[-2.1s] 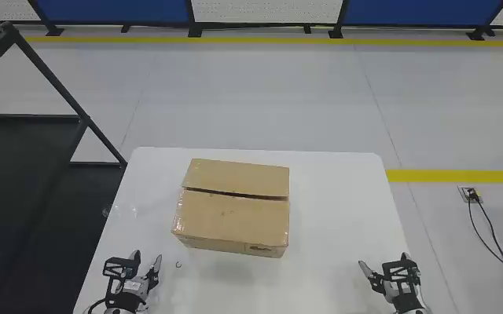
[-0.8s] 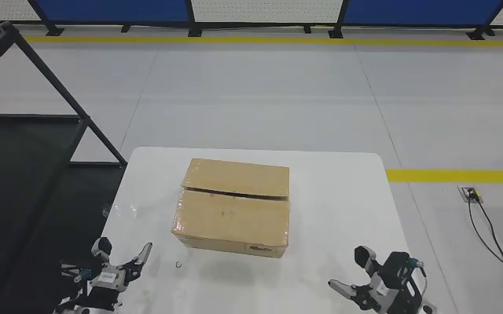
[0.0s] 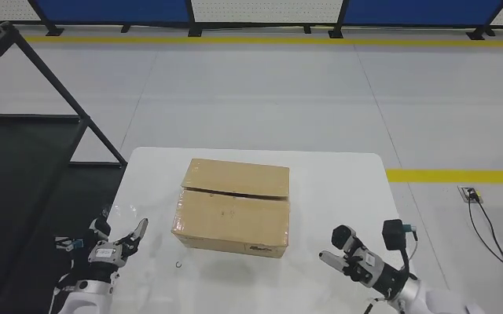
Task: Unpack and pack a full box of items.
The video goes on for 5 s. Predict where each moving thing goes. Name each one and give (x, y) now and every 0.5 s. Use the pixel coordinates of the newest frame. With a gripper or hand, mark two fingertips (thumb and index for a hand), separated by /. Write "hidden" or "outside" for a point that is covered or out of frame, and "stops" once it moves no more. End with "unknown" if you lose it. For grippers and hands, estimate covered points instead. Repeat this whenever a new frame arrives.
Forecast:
human hand: outside outside outside outside outside outside outside (39, 46)/(40, 53) (88, 52)/(87, 59) (171, 62)/(166, 69) (282, 66)/(279, 73)
robot's left gripper: (98, 221)/(149, 221) (111, 218)/(160, 219) (132, 213)/(179, 221) (137, 216)/(183, 227) (124, 217)/(171, 223) (122, 218)/(170, 224) (122, 218)/(167, 232) (133, 229)/(173, 257) (137, 228)/(177, 252) stops
robot's right gripper: (320, 258)/(336, 230) (319, 248)/(330, 225) (296, 227)/(307, 213) (286, 219)/(298, 208) (282, 209)/(293, 202) (296, 235)/(287, 214) (291, 286)/(284, 247) (287, 290)/(284, 253) (288, 279)/(285, 247) (289, 270)/(285, 241) (289, 224)/(280, 225)

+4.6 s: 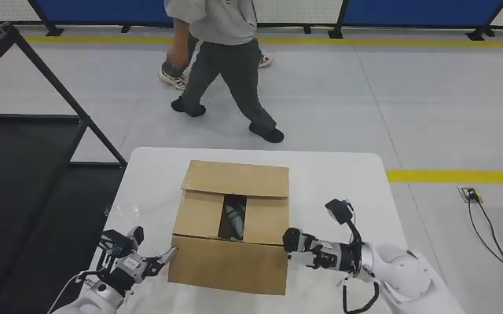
human hand: (187, 64)/(182, 71) (306, 66)/(303, 73) (425, 68)/(425, 75) outside outside outside outside outside outside outside outside
robot's left gripper: (138, 228)/(178, 250) (138, 228)/(179, 250) (139, 229)/(180, 252) (139, 229)/(179, 252) (139, 231)/(179, 254) (139, 231)/(179, 254) (137, 233)/(178, 255) (141, 237)/(182, 262) (145, 237)/(185, 263) (125, 231)/(167, 250) (113, 224)/(159, 233)
robot's right gripper: (291, 259)/(284, 236) (289, 224)/(280, 225) (279, 189)/(278, 212) (273, 173)/(274, 199) (274, 138)/(274, 163) (263, 142)/(267, 165) (261, 113)/(270, 143) (253, 122)/(269, 151) (253, 127)/(271, 156) (245, 113)/(255, 144) (228, 142)/(242, 168)

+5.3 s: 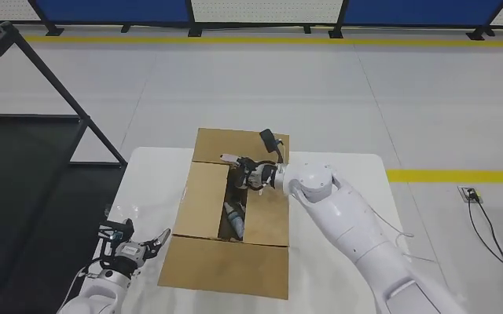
robot's left gripper: (126, 221)/(171, 231) (133, 226)/(178, 238) (140, 227)/(184, 242) (128, 228)/(173, 240) (93, 231)/(140, 233) (91, 226)/(138, 229) (92, 230)/(142, 231) (119, 204)/(167, 209) (96, 206)/(147, 202) (78, 213)/(130, 201) (65, 228)/(117, 209)
robot's right gripper: (221, 154)/(238, 178) (208, 172)/(231, 191) (205, 173)/(226, 192) (201, 165)/(216, 186) (180, 145)/(194, 170) (177, 145)/(190, 171) (157, 147)/(178, 172) (155, 146)/(175, 171) (154, 148)/(174, 173) (151, 149)/(173, 174) (137, 159)/(164, 183)

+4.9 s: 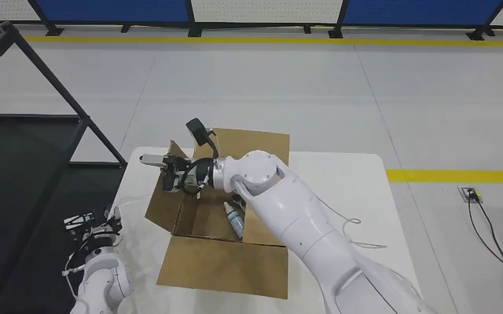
robot's left gripper: (68, 225)/(120, 207) (55, 239)/(109, 216) (75, 237)/(127, 221) (102, 221)/(150, 219) (91, 211)/(140, 203) (79, 209)/(128, 194) (75, 207)/(120, 183) (76, 209)/(119, 183) (68, 214)/(105, 181) (67, 231)/(99, 194) (61, 223)/(90, 184)
robot's right gripper: (142, 156)/(167, 181) (127, 165)/(158, 188) (125, 166)/(156, 189) (124, 167)/(156, 190) (125, 166)/(156, 189) (126, 165)/(157, 188) stops

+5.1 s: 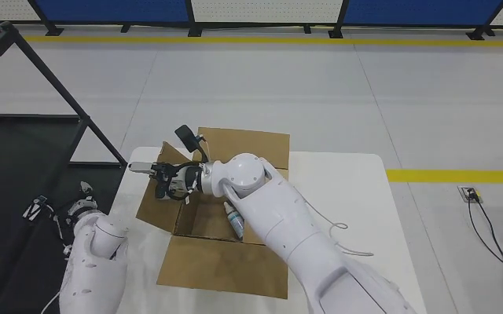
robot's left gripper: (55, 221)/(86, 181) (29, 224)/(67, 189) (60, 220)/(103, 217) (94, 213)/(138, 212) (89, 215)/(135, 211) (93, 214)/(139, 213) (78, 208)/(124, 203) (66, 205)/(114, 200) (72, 209)/(115, 206) (85, 212)/(126, 214) (98, 210)/(142, 211)
robot's right gripper: (130, 164)/(159, 188) (129, 156)/(158, 184) (132, 163)/(163, 189) (126, 165)/(158, 187) (136, 145)/(159, 169) (143, 143)/(160, 163) (153, 141)/(166, 161) (165, 139)/(180, 162) (137, 156)/(167, 176) (135, 168)/(169, 185) (129, 159)/(160, 177)

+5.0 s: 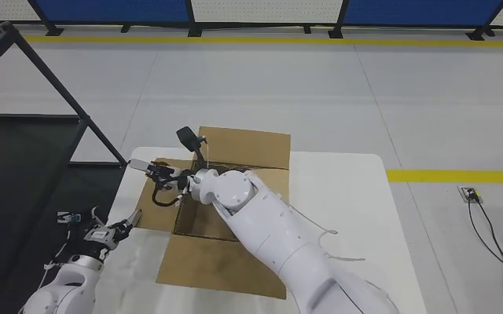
robot's left gripper: (98, 211)/(142, 211) (102, 210)/(146, 211) (102, 213)/(146, 214) (102, 214)/(146, 215) (104, 215)/(149, 217) (103, 215)/(148, 216) (99, 210)/(144, 212) (82, 203)/(133, 206) (100, 181)/(156, 196) (190, 194)/(235, 214) (199, 198)/(240, 217)
robot's right gripper: (129, 161)/(161, 178) (140, 146)/(166, 165) (143, 147)/(167, 165) (142, 151)/(166, 165) (153, 159)/(174, 167) (154, 160)/(174, 167) (178, 175)/(187, 175) (196, 180)/(199, 178) (245, 186)/(232, 174) (313, 230)/(285, 200) (311, 237)/(284, 207)

